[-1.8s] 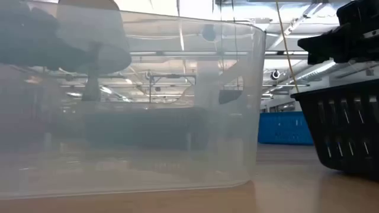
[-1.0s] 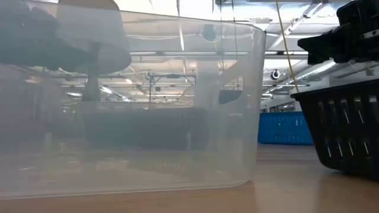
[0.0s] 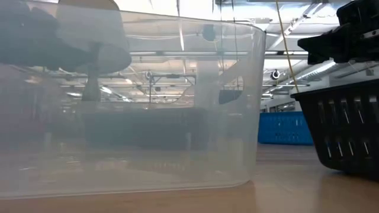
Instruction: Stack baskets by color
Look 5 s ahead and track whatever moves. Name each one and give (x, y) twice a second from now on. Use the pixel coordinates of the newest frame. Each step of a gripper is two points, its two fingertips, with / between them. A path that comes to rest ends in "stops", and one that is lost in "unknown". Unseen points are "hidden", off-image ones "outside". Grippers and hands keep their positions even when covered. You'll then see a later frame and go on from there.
robot's left gripper: (97, 58)/(96, 58) (97, 58)/(96, 58) (97, 58)/(96, 58) (97, 58)/(96, 57) (97, 54)/(96, 53) (97, 54)/(96, 53) (97, 54)/(96, 53) (96, 45)/(95, 43) (101, 9)/(100, 8) outside outside
robot's right gripper: (301, 49)/(301, 49) (301, 49)/(301, 49) (300, 43)/(300, 43) (295, 33)/(295, 33) outside outside outside outside outside outside (288, 3)/(288, 3)

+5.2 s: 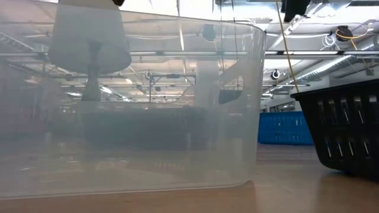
blue plastic basket: (288, 128) (288, 128) (288, 128) (288, 128) (288, 127) (277, 116) (259, 96) (241, 76) (239, 68) (239, 80) (247, 94)
robot's right gripper: (287, 21)/(287, 21) (284, 69)/(284, 69) (305, 101)/(300, 101) (305, 114)/(301, 112) (304, 119)/(304, 118) (287, 104)/(287, 104) (265, 77)/(265, 77) (254, 64)/(254, 64) (252, 60)/(252, 60) (253, 75)/(253, 75) (262, 90)/(262, 91)

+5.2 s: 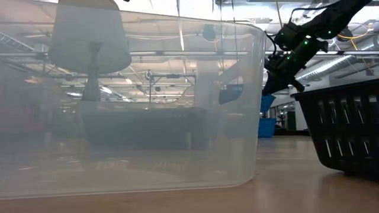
blue plastic basket: (250, 100) (251, 103) (253, 109) (253, 109) (254, 110) (257, 123) stops
robot's left gripper: outside outside outside outside outside outside outside outside (173, 18)/(168, 11) (166, 68)/(156, 68) (160, 91)/(153, 91)
robot's right gripper: (263, 94)/(263, 95) (264, 97)/(264, 98) (265, 103)/(266, 103) (266, 103)/(267, 103) (267, 104)/(267, 104) (265, 103)/(270, 106) (258, 84)/(262, 88) (255, 42)/(255, 48) (266, 23)/(263, 30) (272, 21)/(268, 29) (281, 23)/(276, 32)

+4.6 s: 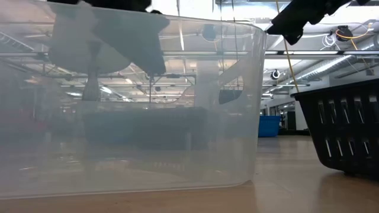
black slotted basket: (172, 128) (172, 128) (172, 128) (172, 128) (172, 120) (176, 76) (172, 67) (163, 79) (153, 92) (150, 100) (148, 106)
robot's left gripper: (166, 74)/(159, 74) (160, 91)/(153, 91) (155, 104)/(146, 106) (158, 114)/(149, 118) (156, 117)/(155, 118) (163, 68)/(163, 69) (149, 24)/(149, 24) (147, 51)/(147, 51) (142, 82)/(142, 83) (139, 97)/(138, 97) (138, 103)/(138, 103)
robot's right gripper: (273, 20)/(269, 28) (282, 22)/(277, 31) (282, 21)/(277, 30) (281, 19)/(276, 28) stops

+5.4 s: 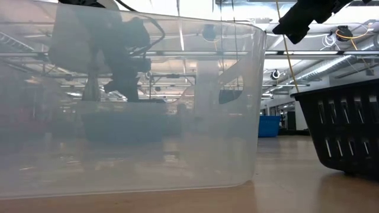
black slotted basket: (146, 111) (144, 112) (145, 114) (145, 118) stops
robot's left gripper: (138, 103)/(137, 103) (136, 104)/(135, 105) (139, 107)/(138, 108) (139, 107)/(137, 110) (141, 94)/(141, 98) (151, 61)/(152, 61) (132, 19)/(124, 15) outside outside (85, 28)/outside (61, 24)/(41, 9)
robot's right gripper: (280, 18)/(275, 27) (280, 18)/(275, 27) (281, 18)/(275, 27) (281, 18)/(275, 27) (280, 18)/(275, 27) (275, 2)/(269, 13) (272, 0)/(265, 11) stops

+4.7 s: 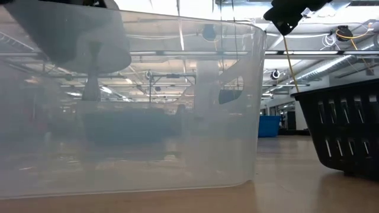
clear plastic bin: (123, 103) (121, 103) (120, 103) (127, 88) (155, 34) (197, 23) (201, 31) (208, 30) (230, 36) (233, 44) (214, 53)
robot's left gripper: (79, 57)/(18, 3) outside (74, 25)/outside (60, 65)/(41, 58) outside (151, 19)/(151, 19) (158, 23)/(157, 23) (161, 22)/(161, 22) (183, 18)/(179, 20) outside (120, 39)/(113, 41)
robot's right gripper: (272, 2)/(265, 13) outside outside outside outside outside outside outside outside (230, 15)/(230, 15) (200, 33)/(200, 33)

